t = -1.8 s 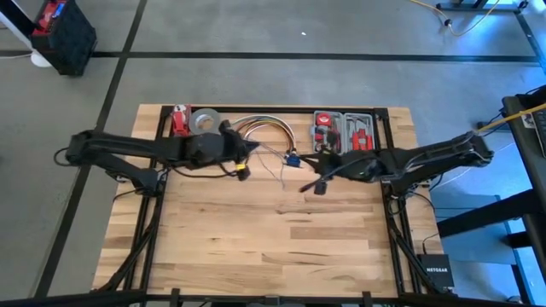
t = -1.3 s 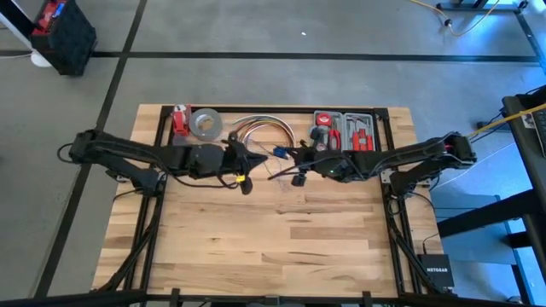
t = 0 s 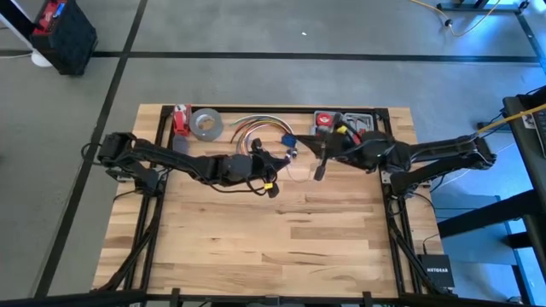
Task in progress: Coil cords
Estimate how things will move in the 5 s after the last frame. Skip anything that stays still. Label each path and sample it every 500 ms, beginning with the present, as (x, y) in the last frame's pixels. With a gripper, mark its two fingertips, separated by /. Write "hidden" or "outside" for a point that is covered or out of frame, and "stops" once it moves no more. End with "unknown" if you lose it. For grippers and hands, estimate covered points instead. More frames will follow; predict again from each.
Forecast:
blue wire spool: (289, 141) (290, 137) (291, 150) (294, 148) (294, 149) (294, 149) (294, 155) (290, 158) (280, 156) (277, 158) (271, 152)
robot's left gripper: (289, 167)/(289, 167) (288, 168)/(288, 168) (272, 158)/(272, 158) (288, 168)/(289, 173) (307, 163)/(309, 171) (309, 169)/(309, 173) (295, 158)/(295, 158) (256, 144)/(256, 145) (264, 150)/(264, 150) (262, 137)/(262, 137) (273, 154)/(273, 154)
robot's right gripper: (298, 135)/(298, 135) (301, 126)/(302, 126) (301, 145)/(301, 145) (302, 144)/(302, 144) (302, 144)/(302, 144) (302, 144)/(302, 144) (303, 149)/(303, 149) (298, 157)/(298, 157) (285, 152)/(285, 152) (283, 156)/(283, 156) (276, 146)/(277, 146)

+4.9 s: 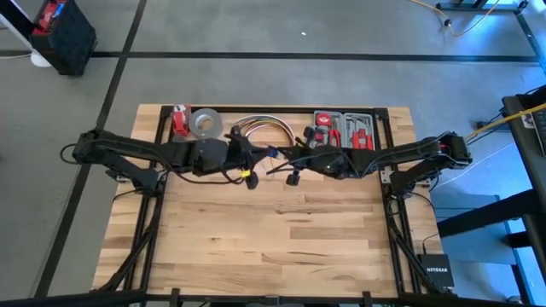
blue wire spool: (272, 152) (267, 151) (276, 145) (286, 138) (293, 134) (293, 136) (293, 137) (293, 137) (293, 137) (292, 138) (291, 143)
robot's left gripper: (271, 150)/(271, 150) (280, 162)/(280, 162) (280, 158)/(280, 158) (277, 160)/(277, 160) (282, 162)/(283, 165) (289, 151)/(292, 159) (294, 163)/(295, 172) (294, 157)/(296, 166) (293, 153)/(295, 161) (298, 157)/(298, 158) (282, 144)/(282, 144)
robot's right gripper: (279, 148)/(279, 148) (273, 146)/(273, 146) (283, 137)/(283, 137) (300, 125)/(300, 125) (304, 129)/(304, 129) (301, 133)/(301, 133) (301, 133)/(301, 133) (301, 133)/(301, 133) (301, 133)/(301, 133) (301, 134)/(301, 134) (300, 139)/(300, 139)

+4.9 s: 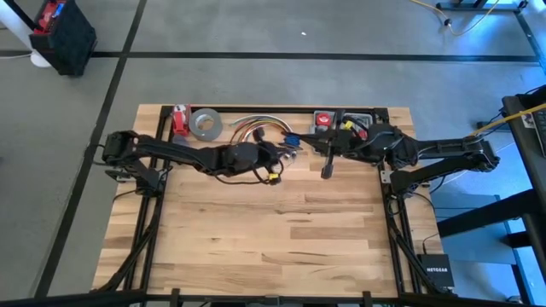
blue wire spool: (292, 141) (288, 150) (277, 143) (272, 144) (273, 141) (281, 139) (285, 140) (284, 142) stops
robot's left gripper: (290, 149)/(290, 149) (260, 133)/(260, 134) (269, 152)/(269, 152) (280, 157)/(280, 157) (283, 163)/(283, 163) (282, 161)/(283, 165) (297, 175)/(298, 185) (302, 180)/(301, 192) (294, 180)/(294, 191) (300, 174)/(300, 185) (299, 180)/(299, 185)
robot's right gripper: (300, 137)/(300, 137) (294, 147)/(294, 147) (285, 136)/(285, 136) (279, 137)/(279, 137) (277, 135)/(277, 135) (291, 133)/(291, 133) (292, 137)/(292, 136) stops

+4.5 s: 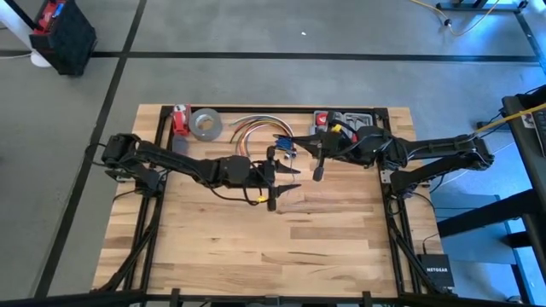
blue wire spool: (284, 144) (282, 144) (280, 145) (279, 145) (280, 146) (286, 149) (295, 155) (301, 162) (299, 166) (288, 163) (278, 159)
robot's left gripper: (300, 174)/(300, 185) (299, 180)/(299, 185) (299, 177)/(299, 177) (303, 163)/(303, 163) (302, 156)/(302, 156) (297, 150)/(297, 150) (295, 154)/(295, 154) (282, 162)/(282, 162) (272, 164)/(272, 164) (278, 169)/(278, 169) (288, 173)/(288, 173)
robot's right gripper: (292, 139)/(292, 138) (292, 139)/(292, 139) (291, 140)/(291, 139) (284, 145)/(284, 145) (288, 146)/(288, 146) (291, 152)/(291, 151) (301, 157)/(301, 157) (310, 160)/(310, 160) (305, 166)/(305, 165) (288, 158)/(288, 158) (281, 154)/(281, 154)

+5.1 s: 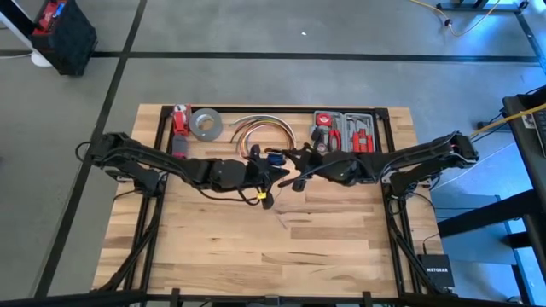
blue wire spool: (276, 159) (276, 155) (276, 152) (288, 148) (298, 142) stops
robot's left gripper: (289, 173)/(289, 173) (295, 167)/(295, 167) (297, 158)/(297, 158) (296, 163)/(296, 163) (294, 165)/(294, 165) (280, 181)/(281, 189) (304, 168)/(305, 177) (311, 178)/(311, 186) (311, 173)/(312, 180) (312, 177)/(312, 177) (312, 177)/(311, 186)
robot's right gripper: (282, 152)/(282, 152) (283, 154)/(283, 153) (282, 151)/(282, 151) (292, 145)/(292, 145) (303, 140)/(303, 140) stops

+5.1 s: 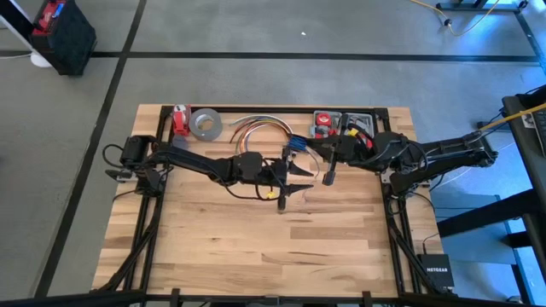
blue wire spool: (297, 143) (297, 143) (296, 149) (293, 161) (287, 159) (279, 155) (277, 154) (276, 152) (277, 151) (287, 150) (288, 151)
robot's left gripper: (313, 176)/(312, 185) (316, 178)/(315, 185) (308, 168)/(308, 168) (269, 157)/(269, 157) (266, 156)/(266, 156) (262, 151)/(262, 151) (261, 156)/(261, 156) (283, 166)/(283, 167) (285, 155)/(285, 155) stops
robot's right gripper: (303, 141)/(303, 140) (302, 141)/(303, 141) (301, 145)/(301, 145) (302, 157)/(302, 157) (292, 150)/(292, 150) (287, 150)/(287, 150) (289, 146)/(289, 146) (281, 146)/(281, 146) (283, 148)/(283, 148) (294, 146)/(294, 146) (295, 146)/(295, 146)

